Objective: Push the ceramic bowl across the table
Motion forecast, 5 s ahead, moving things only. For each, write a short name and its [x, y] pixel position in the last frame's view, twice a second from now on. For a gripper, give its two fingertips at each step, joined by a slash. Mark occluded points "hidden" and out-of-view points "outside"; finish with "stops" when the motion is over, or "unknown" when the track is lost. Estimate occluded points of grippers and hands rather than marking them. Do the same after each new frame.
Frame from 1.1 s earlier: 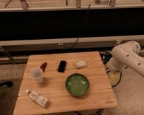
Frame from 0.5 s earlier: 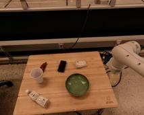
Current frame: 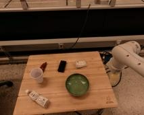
robot's right gripper: [111, 83]/[107, 67] [111, 83]/[107, 67] [106, 89]/[102, 73] [103, 93]/[98, 77] [99, 94]/[94, 79] [94, 91]/[91, 83] [88, 86]/[88, 85] [85, 85]/[84, 84] [81, 84]/[80, 83] [78, 83]/[78, 82] [77, 82]/[76, 81]

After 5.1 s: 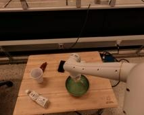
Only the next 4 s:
green ceramic bowl: [77, 85] [77, 85] [77, 85] [77, 85] [77, 85] [76, 83] [75, 82] [73, 81] [72, 81]
robot's right gripper: [76, 82]/[76, 81] [74, 81]/[74, 80] [72, 80]/[72, 79] [71, 80]/[71, 79] [69, 79]/[69, 79] [68, 80]/[67, 79] [66, 80]/[65, 80] [65, 81]/[64, 80] [64, 81]/[63, 81]

